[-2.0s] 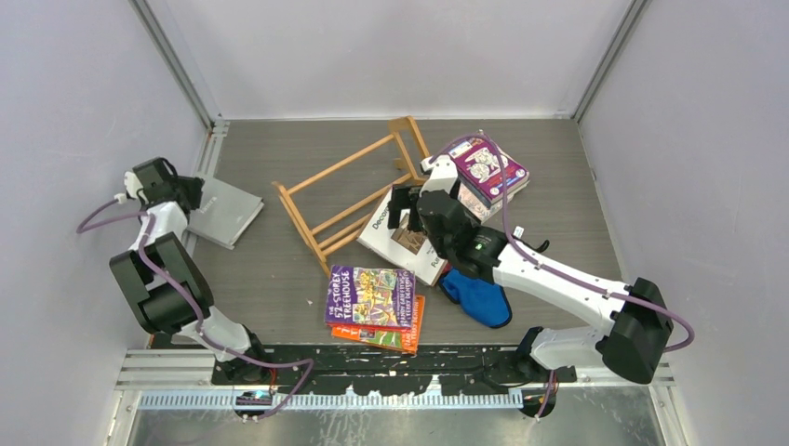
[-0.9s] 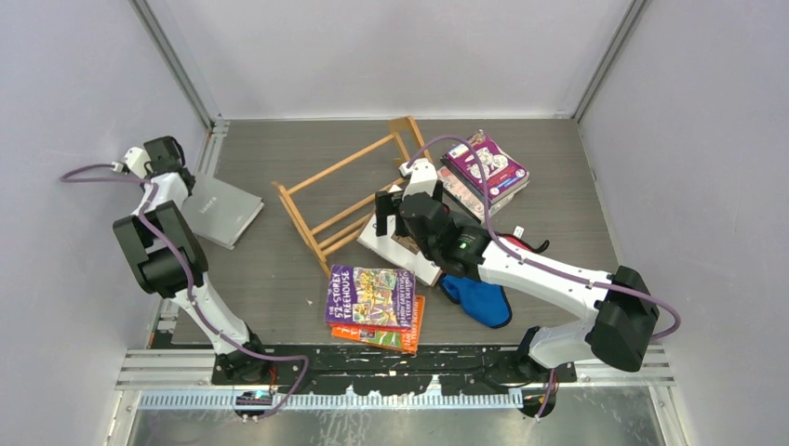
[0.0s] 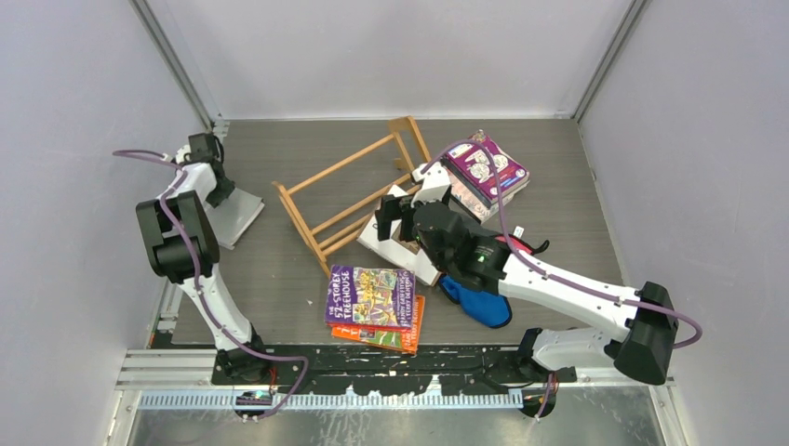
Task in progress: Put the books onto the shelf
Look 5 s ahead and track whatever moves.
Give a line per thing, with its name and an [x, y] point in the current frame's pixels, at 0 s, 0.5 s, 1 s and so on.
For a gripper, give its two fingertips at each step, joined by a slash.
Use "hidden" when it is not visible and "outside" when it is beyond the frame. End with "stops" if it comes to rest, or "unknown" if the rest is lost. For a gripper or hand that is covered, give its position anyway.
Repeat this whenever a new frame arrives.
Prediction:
wooden book rack: [357, 192] [357, 192] [357, 192] [357, 192] [361, 188] [370, 171] [374, 150] stops
robot's left gripper: [218, 204]/[224, 198] [240, 215]/[247, 210] [241, 216]/[249, 209] [241, 218]/[248, 210] [238, 229]/[246, 218] [230, 244]/[238, 229] [210, 256]/[217, 235] [197, 273]/[203, 246] [201, 279]/[202, 253] [204, 271]/[201, 247] [201, 247]/[198, 226]
robot's right gripper: [378, 212]/[415, 204] [353, 213]/[389, 202] [314, 233]/[347, 213] [302, 243]/[333, 220] [306, 236]/[328, 221] [317, 212]/[322, 209] [317, 187]/[322, 184] [309, 187]/[330, 173] [276, 188]/[298, 168] [272, 221]/[290, 204] [274, 216]/[292, 202]

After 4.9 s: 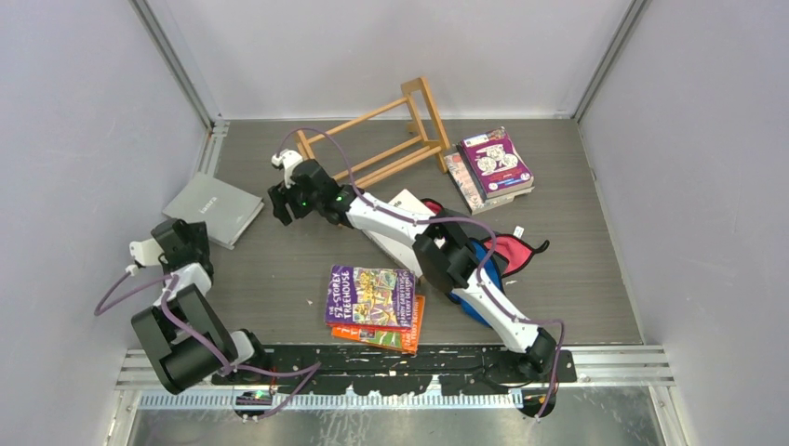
grey book: [215, 208] [215, 208] [213, 207] [213, 205] [212, 203] [212, 202] [222, 210] [234, 217] [259, 219] [283, 222] [288, 224]
robot's left gripper: [199, 247]/[197, 226] [206, 244]/[204, 223] [212, 238]/[211, 224] [218, 235]/[217, 224] [226, 230]/[226, 226] [228, 227]/[228, 226] [228, 227]/[228, 226] [240, 237]/[240, 237] [263, 243]/[263, 243] [273, 243]/[273, 242] [275, 243]/[275, 243]
robot's right gripper: [274, 216]/[292, 201] [276, 219]/[295, 205] [278, 220]/[296, 207] [277, 220]/[295, 207] [276, 220]/[295, 208] [277, 222]/[295, 209] [267, 223]/[286, 208] [275, 243]/[297, 225] [293, 242]/[322, 230] [308, 236]/[336, 239] [314, 236]/[341, 244]

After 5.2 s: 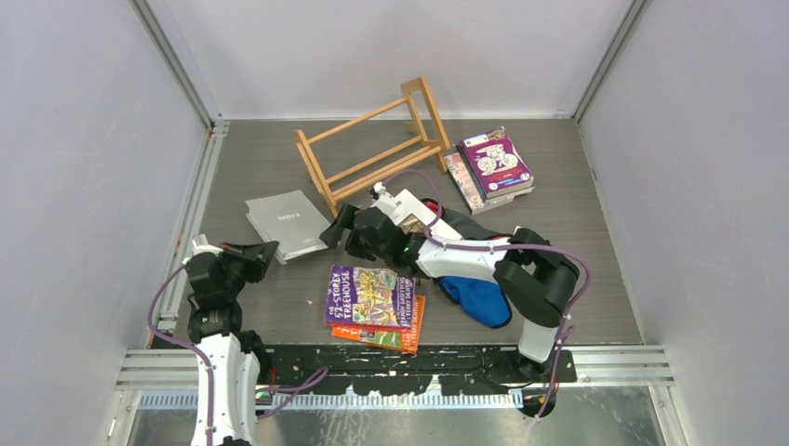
grey book: [290, 225] [296, 226] [303, 227] [302, 224] [302, 223] [303, 223] [287, 222] [274, 213] [268, 190] [282, 134] [309, 107]
robot's left gripper: [276, 244]/[276, 243] [279, 244]/[279, 243] [281, 239]/[281, 239] [281, 235]/[280, 235] [279, 233]/[279, 232] [281, 238]/[281, 237] [287, 259]/[288, 252] [260, 262]/[264, 249] [250, 252]/[256, 238] [245, 221]/[251, 206] [244, 194]/[249, 179]
robot's right gripper: [323, 235]/[350, 244] [328, 229]/[353, 239] [319, 229]/[342, 242] [314, 226]/[331, 245] [317, 227]/[328, 246] [325, 226]/[329, 236] [318, 219]/[321, 227] [293, 222]/[299, 227] [283, 194]/[292, 195] [297, 136]/[307, 135] [326, 114]/[337, 112]

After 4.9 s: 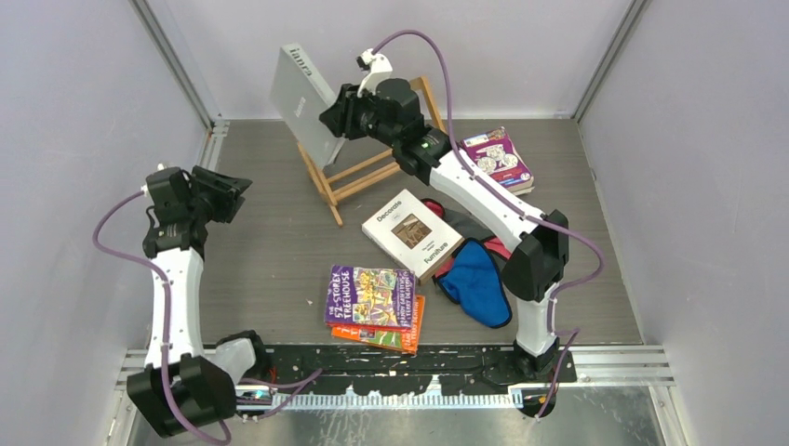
grey book: [307, 106] [324, 110] [320, 126] [316, 138] [318, 150] stops
robot's left gripper: [243, 197]/[248, 182] [256, 182]/[262, 168] [267, 176]/[274, 163] [271, 176]/[278, 164] [273, 176]/[280, 164] [270, 179]/[278, 167] [280, 193]/[289, 182] [304, 212]/[312, 203] [307, 220]/[316, 212] stops
robot's right gripper: [321, 117]/[332, 115] [332, 121]/[342, 118] [327, 142]/[337, 138] [319, 177]/[337, 170] [320, 172]/[341, 162] [339, 165]/[366, 155] [412, 208]/[441, 210] [434, 242]/[459, 251] [429, 247]/[452, 258] [429, 248]/[450, 259] [428, 249]/[445, 260]

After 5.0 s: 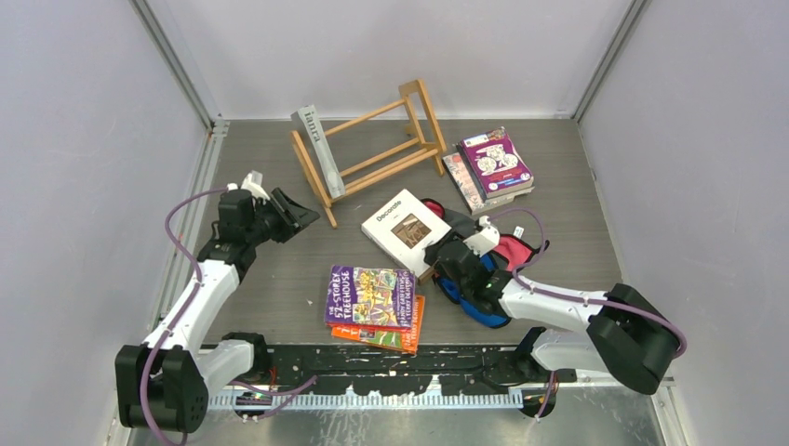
white Decorate Furniture book: [412, 234] [409, 232] [406, 230] [405, 229] [403, 229] [403, 229] [403, 229] [402, 228] [398, 224] [406, 224] [416, 225]
robot's left gripper: [308, 222]/[317, 214] [311, 224]/[320, 217] [310, 226]/[319, 219] [311, 229]/[320, 221] [312, 230]/[321, 222] [314, 232]/[323, 224] stops
robot's right gripper: [428, 249]/[445, 259] [435, 253]/[441, 257] [438, 254]/[438, 254] [446, 244]/[458, 254] [451, 241]/[464, 251] [450, 233]/[461, 243] [446, 237]/[458, 246] [444, 230]/[454, 239] [445, 229]/[445, 229] [451, 228]/[451, 228] [459, 226]/[459, 226]

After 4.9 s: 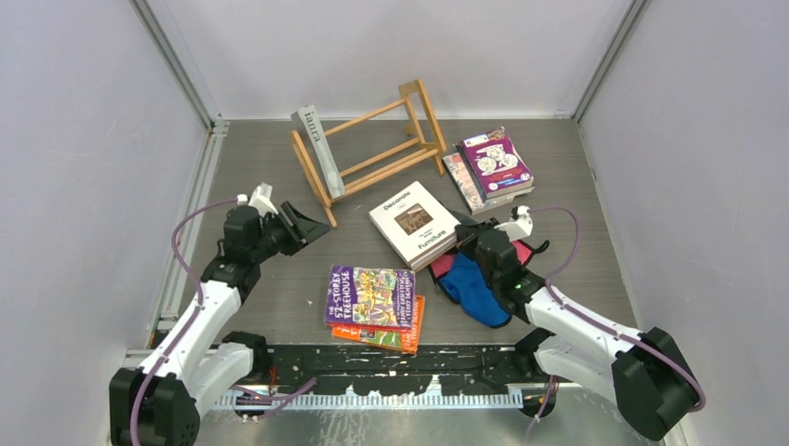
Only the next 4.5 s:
white Decorate Furniture book: [415, 225] [417, 219] [417, 211] [413, 209] [397, 221] [390, 220] [382, 217] [380, 212] [380, 204] [390, 195]
robot's left gripper: [319, 233]/[328, 227] [330, 239]/[340, 233] [347, 254]/[358, 248] [357, 253]/[371, 243] [368, 250]/[382, 237] [368, 237]/[380, 224] [366, 230]/[372, 223] [369, 229]/[376, 225] [366, 214]/[377, 211] [379, 202]/[393, 201]
robot's right gripper: [459, 227]/[459, 227] [458, 214]/[458, 214] [461, 211]/[461, 211] [464, 214]/[464, 214] [452, 223]/[452, 223] [443, 225]/[443, 225] [438, 225]/[438, 225] [440, 223]/[444, 231] [446, 225]/[454, 233] [421, 225]/[440, 224]

